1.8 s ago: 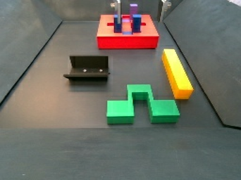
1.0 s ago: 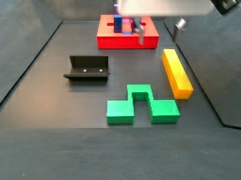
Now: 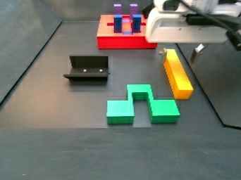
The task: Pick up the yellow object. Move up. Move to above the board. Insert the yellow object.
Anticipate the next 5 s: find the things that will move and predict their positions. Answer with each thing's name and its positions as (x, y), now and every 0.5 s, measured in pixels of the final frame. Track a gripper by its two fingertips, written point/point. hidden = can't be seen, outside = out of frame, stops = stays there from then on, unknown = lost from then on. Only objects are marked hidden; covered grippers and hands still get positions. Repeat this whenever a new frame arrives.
yellow rectangular bar: (177, 73) (177, 73) (177, 73) (177, 73) (178, 69) (178, 70) (188, 47) (196, 29) hidden hidden hidden
gripper: (163, 61)/(191, 61) (162, 67)/(188, 67) (162, 70)/(188, 70) (167, 69)/(179, 69) (169, 66)/(181, 66) (169, 66)/(181, 66) (172, 57)/(185, 57) (186, 17)/(201, 17) outside outside outside

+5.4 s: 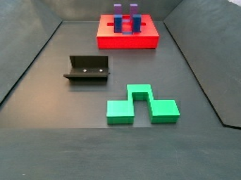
yellow rectangular bar: hidden hidden hidden (126, 2) (126, 1) (125, 0) (126, 2) (126, 4) (126, 7) (125, 11) (126, 18)
gripper: outside outside outside outside outside outside outside (119, 1)/(128, 0) (121, 4)/(130, 3) (119, 9)/(128, 9) (120, 16)/(128, 15)

